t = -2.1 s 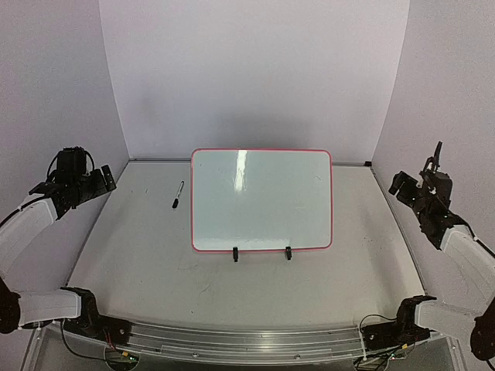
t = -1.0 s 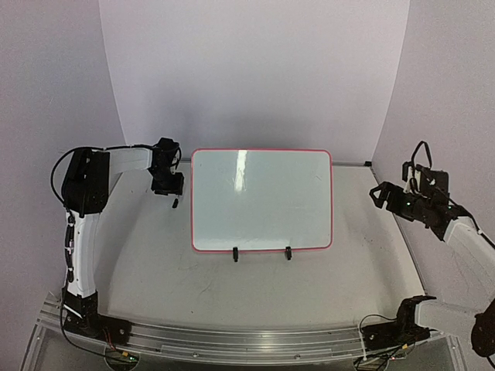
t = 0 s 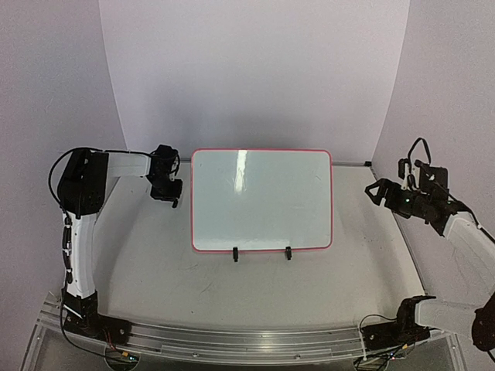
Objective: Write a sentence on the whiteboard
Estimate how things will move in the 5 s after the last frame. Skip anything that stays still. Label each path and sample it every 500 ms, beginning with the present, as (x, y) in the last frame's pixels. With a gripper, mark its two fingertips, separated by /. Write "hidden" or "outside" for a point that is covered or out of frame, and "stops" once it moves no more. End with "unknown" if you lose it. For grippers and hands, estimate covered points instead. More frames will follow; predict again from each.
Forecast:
white marker pen: (178, 192) (179, 192) (179, 192) (178, 192) (176, 194) (171, 199) (188, 200) (234, 228) (244, 237) (245, 235) (247, 229)
black marker cap: (175, 203) (181, 203) (179, 204) (177, 204) (171, 206) (164, 214) (175, 218) (211, 245) (221, 252) (223, 252) (225, 246)
left gripper: (176, 200)/(179, 194) (179, 202)/(178, 197) (179, 198)/(179, 194) (179, 196)/(180, 192) (176, 197)/(178, 194) (170, 202)/(172, 199) (189, 202)/(189, 199) (235, 230)/(234, 226) (246, 238)/(245, 234) stops
right gripper: (374, 204)/(365, 189) (375, 199)/(364, 183) (376, 200)/(364, 184) (377, 201)/(364, 185) (377, 200)/(364, 184) (370, 190)/(358, 177) (317, 178)/(315, 173) (270, 212)/(261, 203) (259, 222)/(253, 215) (254, 225)/(251, 219) (252, 222)/(251, 218)

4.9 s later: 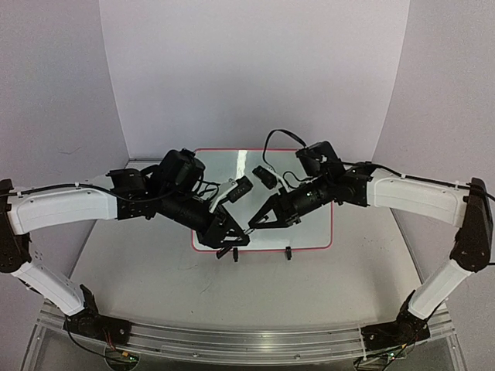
white marker pen: (246, 233) (255, 201) (258, 197) (258, 199) (258, 199) (257, 199) (256, 203) (259, 213) (259, 215) stops
black marker cap: (224, 251) (227, 211) (228, 207) (229, 209) (228, 208) (227, 209) (227, 212) (230, 219) (232, 221) stops
left gripper: (248, 243)/(248, 237) (242, 228)/(241, 222) (233, 212)/(233, 205) (232, 215)/(231, 209) (231, 213)/(231, 207) (230, 214)/(230, 208) (230, 217)/(229, 211) (233, 224)/(233, 218) (235, 225)/(234, 219) stops
right gripper: (250, 226)/(249, 223) (262, 195)/(261, 191) (266, 193)/(265, 189) (267, 195)/(265, 191) (265, 194)/(265, 190) (265, 194)/(264, 189) (265, 201)/(264, 196) (259, 210)/(258, 205) (257, 213)/(255, 209) (254, 217)/(253, 212) (253, 219)/(251, 214)

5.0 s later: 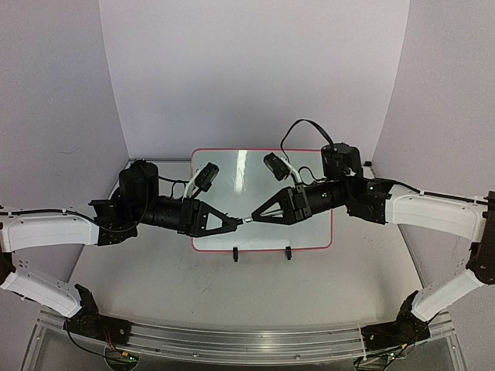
white marker pen: (259, 217) (258, 213) (296, 186) (307, 192) (310, 197) (311, 200) (313, 200) (304, 200) (285, 201) (271, 198) (262, 197)
black marker cap: (234, 223) (228, 220) (208, 228) (205, 269) (206, 285) (217, 306) (224, 313) stops
left gripper: (237, 227)/(236, 221) (230, 225)/(230, 219) (213, 233)/(212, 227) (211, 272)/(210, 267) (206, 281)/(203, 273) (205, 281)/(197, 263) (197, 243)/(187, 221) (192, 206)/(180, 185) (192, 176)/(175, 159) (197, 169)/(177, 153) (196, 173)/(192, 168)
right gripper: (253, 219)/(251, 214) (255, 214)/(254, 210) (296, 186)/(295, 182) (304, 192)/(303, 188) (305, 197)/(305, 194) (305, 201)/(305, 198) (307, 201)/(307, 197) (298, 201)/(298, 197) (279, 203)/(279, 199) (266, 199)/(266, 196) (258, 199)/(258, 195)

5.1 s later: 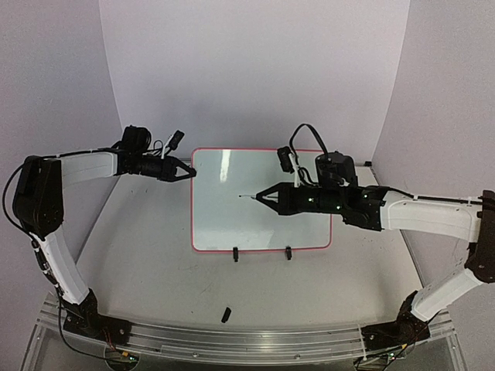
white marker pen: (261, 197) (248, 191) (224, 179) (215, 174) (212, 172) (213, 180) (215, 185) (214, 172) (211, 174) (211, 176) (212, 189)
left gripper: (196, 174)/(195, 171) (193, 183)/(192, 179) stops
right gripper: (256, 199)/(256, 195) (244, 192)/(244, 188) (220, 180)/(221, 176) (211, 175)/(211, 171) (209, 173)/(210, 169) (210, 181)/(210, 177) (212, 186)/(213, 182) (211, 172)/(212, 169) (208, 175)/(209, 171) (208, 177)/(208, 173) (209, 189)/(210, 185)

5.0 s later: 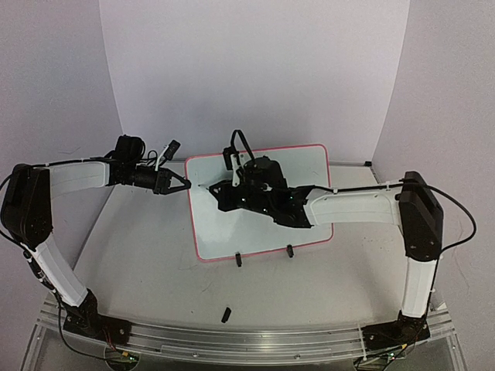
white marker pen: (212, 190) (211, 180) (210, 173) (210, 176) (211, 178) (214, 180) (213, 181) (211, 182) (217, 184) (214, 190) (211, 188)
right gripper: (209, 190)/(210, 186) (208, 181)/(209, 177) (207, 174)/(208, 170) (207, 176)/(208, 172) (208, 178)/(210, 174) (212, 180)/(213, 176) (210, 181)/(212, 177) (208, 182)/(210, 178) (215, 184)/(216, 181) (211, 190)/(213, 186) (208, 188)/(209, 185)

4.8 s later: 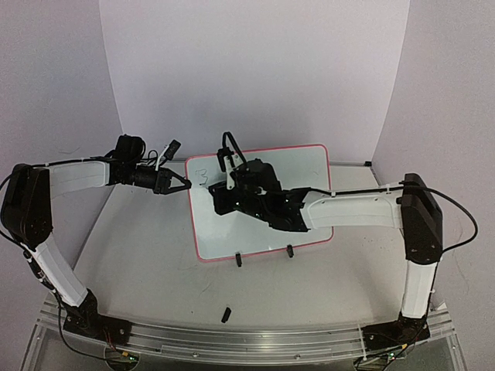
white marker pen: (211, 190) (210, 185) (207, 171) (207, 180) (208, 186) (209, 193) (214, 184) (225, 181) (230, 185) (227, 181) (226, 179)
right gripper: (208, 190)/(210, 186) (207, 185)/(208, 182) (204, 172)/(205, 168) (204, 180)/(206, 177) (204, 186)/(206, 182) (206, 193)/(208, 189) (211, 184)/(213, 181) (221, 182)/(222, 178) (227, 186)/(227, 182) (224, 182)/(225, 178) (223, 180)/(224, 176)

